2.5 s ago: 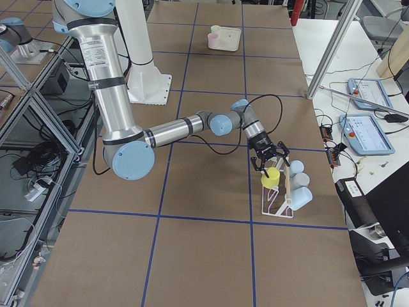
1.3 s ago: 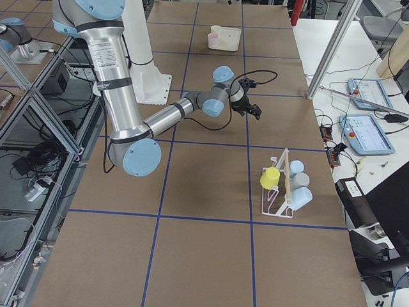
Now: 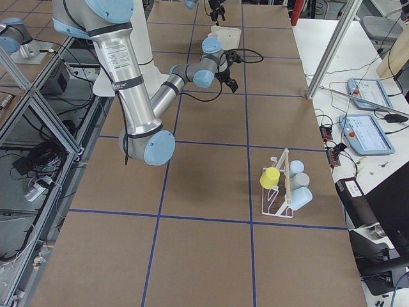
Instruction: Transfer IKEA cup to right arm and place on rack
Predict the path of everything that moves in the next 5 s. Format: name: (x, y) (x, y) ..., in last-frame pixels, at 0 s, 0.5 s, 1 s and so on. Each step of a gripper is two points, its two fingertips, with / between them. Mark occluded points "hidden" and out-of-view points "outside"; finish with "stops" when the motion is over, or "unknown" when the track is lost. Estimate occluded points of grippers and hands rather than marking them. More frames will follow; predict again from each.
cream white cup: (216, 31) (216, 31) (217, 30) (219, 26) (222, 22) (221, 26) (219, 30) (218, 35) (216, 44) (215, 51) (215, 58)
robot's left gripper: (225, 22)/(219, 26) (223, 25)/(217, 29) (221, 28)/(220, 29) (220, 28)/(220, 28) (226, 18)/(226, 18) (230, 7)/(230, 8) (229, 13)/(229, 12) (221, 35)/(221, 35) (218, 45)/(218, 45) (216, 51)/(216, 51) (216, 57)/(216, 57)
robot's right gripper: (222, 83)/(234, 91) (223, 84)/(234, 92) (223, 85)/(235, 92) (223, 85)/(235, 92) (222, 85)/(233, 92) (219, 82)/(230, 89) (214, 75)/(226, 81) (208, 67)/(221, 73) (205, 63)/(218, 70) stops

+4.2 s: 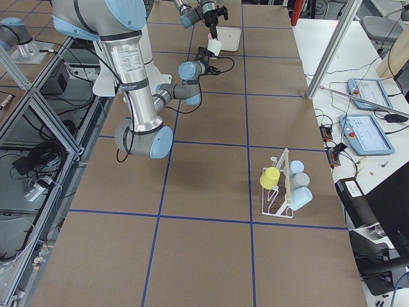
cream white cup: (215, 47) (215, 54) (215, 58) (215, 59) (215, 59) (216, 60) (227, 71) (237, 82) (253, 97) (263, 112) (267, 127)
robot's left gripper: (217, 48)/(217, 48) (216, 54)/(216, 54) (216, 58)/(216, 58) (215, 58)/(215, 58) (216, 58)/(215, 57) (221, 54)/(219, 51) (230, 36)/(225, 39) (238, 11)/(231, 17) outside/(233, 5) stops
robot's right gripper: (205, 62)/(218, 69) (205, 62)/(218, 68) (205, 61)/(218, 68) (206, 62)/(218, 67) (207, 62)/(217, 67) (209, 64)/(219, 68) (222, 73)/(232, 77) (231, 85)/(241, 87) (246, 103)/(260, 100) (259, 118)/(274, 111) (261, 134)/(276, 127)

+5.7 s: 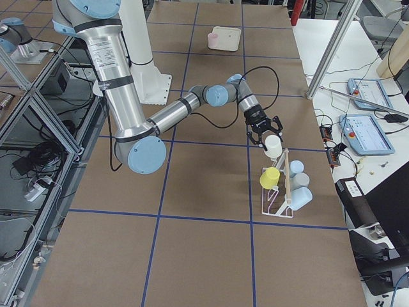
cream white cup: (273, 146) (276, 151) (276, 154) (273, 159) (270, 164) stops
robot's left gripper: outside/(233, 4) outside/(233, 4) outside/(233, 4) outside/(233, 4) outside/(233, 4) outside/(234, 4) (239, 1)/(233, 7) (228, 14)/(224, 19) (220, 28)/(216, 33) (220, 31)/(216, 36) (219, 35)/(216, 37)
robot's right gripper: (268, 151)/(282, 143) (271, 157)/(285, 149) (271, 160)/(284, 152) (269, 162)/(283, 154) (265, 163)/(282, 154) (266, 154)/(284, 144) (257, 136)/(275, 130) (243, 115)/(258, 118) (237, 95)/(250, 103) stops

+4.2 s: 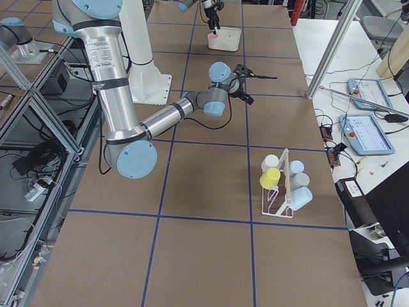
pink cup: (213, 40) (213, 40) (213, 40) (213, 38) (214, 36) (215, 32) (216, 33) (217, 40) (217, 46) (217, 51) (217, 55)
robot's left gripper: (220, 30)/(216, 35) (219, 32)/(216, 36) (218, 36)/(216, 37) (217, 36)/(217, 37) (217, 34)/(217, 34) (219, 29)/(219, 29) (220, 29)/(220, 29) (222, 38)/(222, 38) (220, 47)/(220, 47) (218, 52)/(218, 52) (218, 55)/(218, 55)
robot's right gripper: (237, 94)/(250, 103) (237, 94)/(250, 103) (236, 96)/(249, 104) (236, 97)/(249, 105) (234, 97)/(247, 105) (227, 92)/(241, 100) (218, 91)/(232, 97) (210, 69)/(223, 74) (210, 64)/(223, 69) (210, 61)/(223, 66) (210, 61)/(223, 65)

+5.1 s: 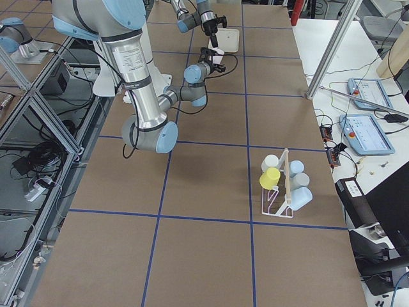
pink cup: (217, 56) (218, 57) (218, 58) (222, 61) (228, 66) (234, 70) (240, 88) (246, 111) (252, 133) (260, 156) (268, 178)
robot's left gripper: (218, 56)/(218, 56) (218, 57)/(218, 57) (218, 57)/(218, 57) (219, 57)/(219, 55) (224, 51)/(223, 50) (232, 33)/(228, 38) (243, 9)/(236, 18) (244, 4)/(236, 12) stops
robot's right gripper: (210, 61)/(223, 65) (210, 61)/(223, 65) (211, 61)/(223, 65) (213, 62)/(223, 66) (218, 66)/(228, 69) (227, 72)/(238, 74) (232, 89)/(246, 88) (234, 118)/(250, 115) (243, 137)/(260, 132) (261, 166)/(277, 159) (263, 185)/(279, 178)

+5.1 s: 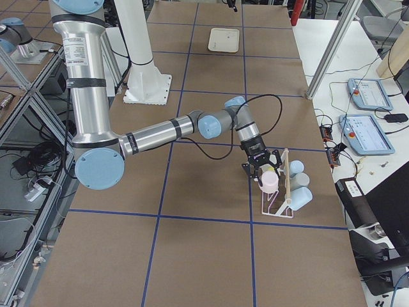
pink cup: (269, 182) (272, 184) (275, 187) (276, 189) (275, 191) stops
robot's right gripper: (263, 186)/(279, 179) (265, 188)/(281, 181) (269, 191)/(285, 185) (270, 192)/(285, 186) (267, 190)/(285, 180) (267, 188)/(286, 178) (275, 172)/(294, 160) (270, 169)/(293, 171) (260, 174)/(269, 191) (246, 172)/(247, 192) (240, 173)/(236, 193)

